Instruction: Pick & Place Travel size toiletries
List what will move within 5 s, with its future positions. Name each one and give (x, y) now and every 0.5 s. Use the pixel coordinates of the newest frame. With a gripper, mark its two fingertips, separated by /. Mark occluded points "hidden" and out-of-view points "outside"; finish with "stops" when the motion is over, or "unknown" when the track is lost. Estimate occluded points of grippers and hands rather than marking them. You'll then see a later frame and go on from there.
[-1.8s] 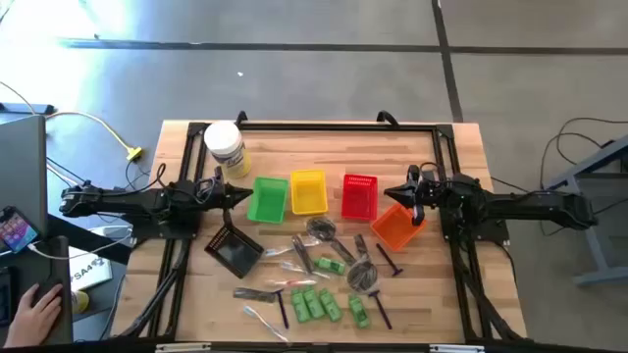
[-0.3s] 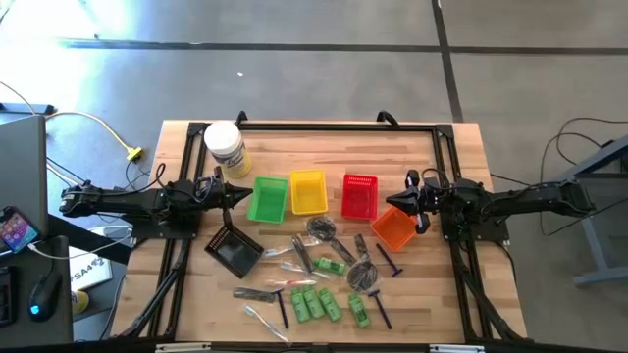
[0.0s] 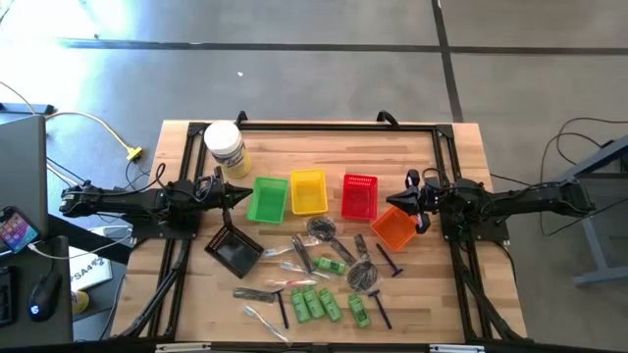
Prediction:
robot's right gripper: (387, 199)/(387, 199) (387, 200)/(387, 200) (386, 203)/(386, 202) (386, 208)/(386, 208) (385, 206)/(385, 206) (370, 205)/(370, 205) (354, 207)/(354, 207) (339, 213)/(339, 213) (335, 227)/(335, 227) (325, 260)/(326, 247) (326, 268)/(328, 252)

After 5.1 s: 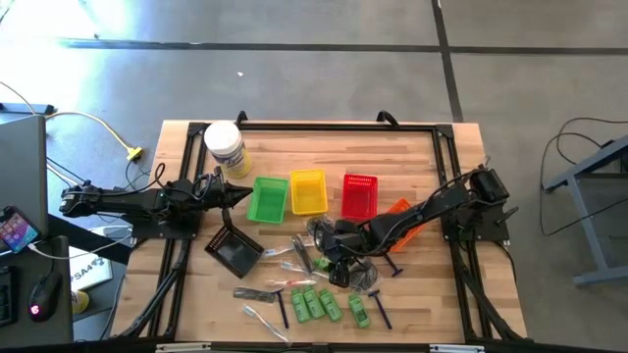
small green bottle: (330, 265) (330, 265) (330, 265) (328, 266) (327, 266) (312, 255) (323, 222) (358, 210) (389, 201) (398, 203) (398, 199)
robot's right gripper: (326, 270)/(329, 254) (332, 272)/(334, 257) (332, 276)/(335, 261) (335, 275)/(336, 261) (332, 269)/(333, 260) (318, 261)/(316, 250) (336, 225)/(331, 214) (372, 203)/(367, 192) (391, 207)/(388, 196) stops

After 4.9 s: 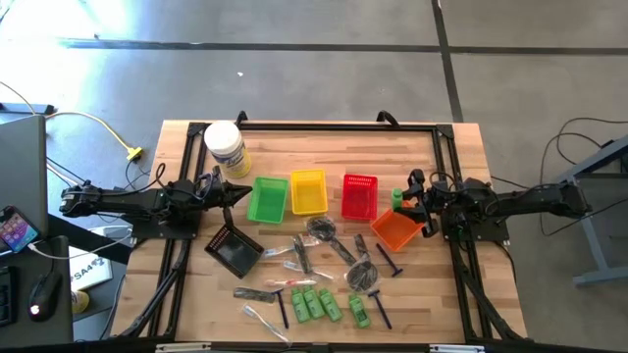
small green bottle: (398, 201) (395, 193) (360, 181) (340, 184) (320, 186) (304, 187) (305, 187) (305, 188) (304, 188) (306, 192) (309, 194)
robot's right gripper: (395, 208)/(392, 198) (391, 201)/(389, 192) (359, 191)/(361, 183) (329, 188)/(334, 180) (312, 191)/(318, 184) (306, 198)/(311, 192) (306, 197)/(312, 192) (306, 196)/(312, 190) (306, 197)/(311, 192) (305, 196)/(311, 190) (298, 196)/(304, 189)

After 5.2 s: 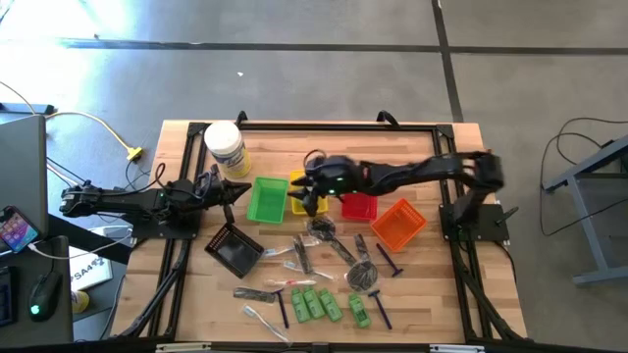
robot's left gripper: (251, 185)/(251, 185) (251, 185)/(251, 185) (251, 185)/(251, 185) (251, 183)/(251, 183) (251, 183)/(251, 183) (252, 187)/(252, 187) (254, 180)/(254, 180) (279, 195)/(279, 195) (292, 227)/(292, 232) (289, 239)/(290, 250) (286, 244)/(288, 254)
robot's right gripper: (290, 194)/(292, 185) (363, 186)/(362, 186) (377, 197)/(377, 197) (386, 197)/(386, 197) (387, 192)/(387, 192) (386, 196)/(386, 196) stops

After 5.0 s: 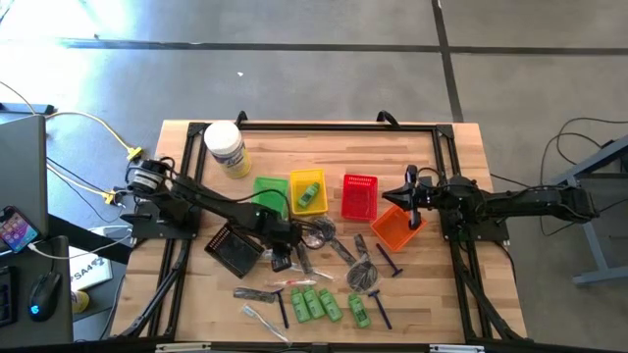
wrapped white toothbrush: (291, 248) (291, 248) (291, 247) (292, 242) (292, 239) (293, 235) (280, 224) (254, 207) (250, 212) (250, 216) (245, 213)
robot's left gripper: (286, 244)/(288, 254) (286, 243)/(288, 252) (287, 247)/(287, 248) (283, 241)/(284, 242) (281, 234)/(281, 235) (282, 223)/(282, 224) (278, 218)/(278, 219) (252, 208)/(251, 209) (253, 214)/(253, 215) stops

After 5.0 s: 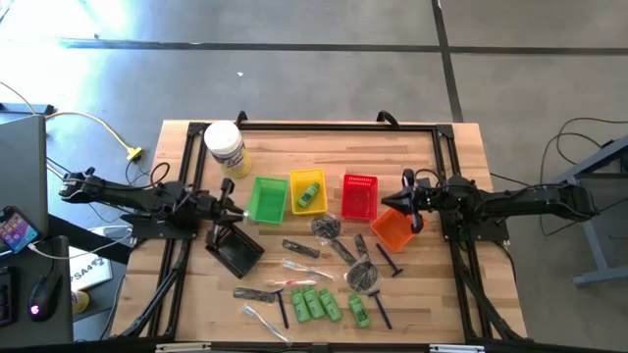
wrapped white toothbrush: (245, 213) (259, 209) (265, 207) (267, 205) (269, 204) (271, 206) (271, 201) (271, 198) (274, 200) (278, 204) (278, 205)
robot's left gripper: (251, 216)/(250, 217) (258, 205)/(258, 206) (277, 213)/(277, 214) (278, 207)/(278, 208) (275, 206)/(274, 207) (277, 209)/(276, 209) (277, 201)/(277, 204) (277, 198)/(277, 201) (278, 194)/(277, 204) (286, 187)/(285, 199) (270, 204)/(270, 204)

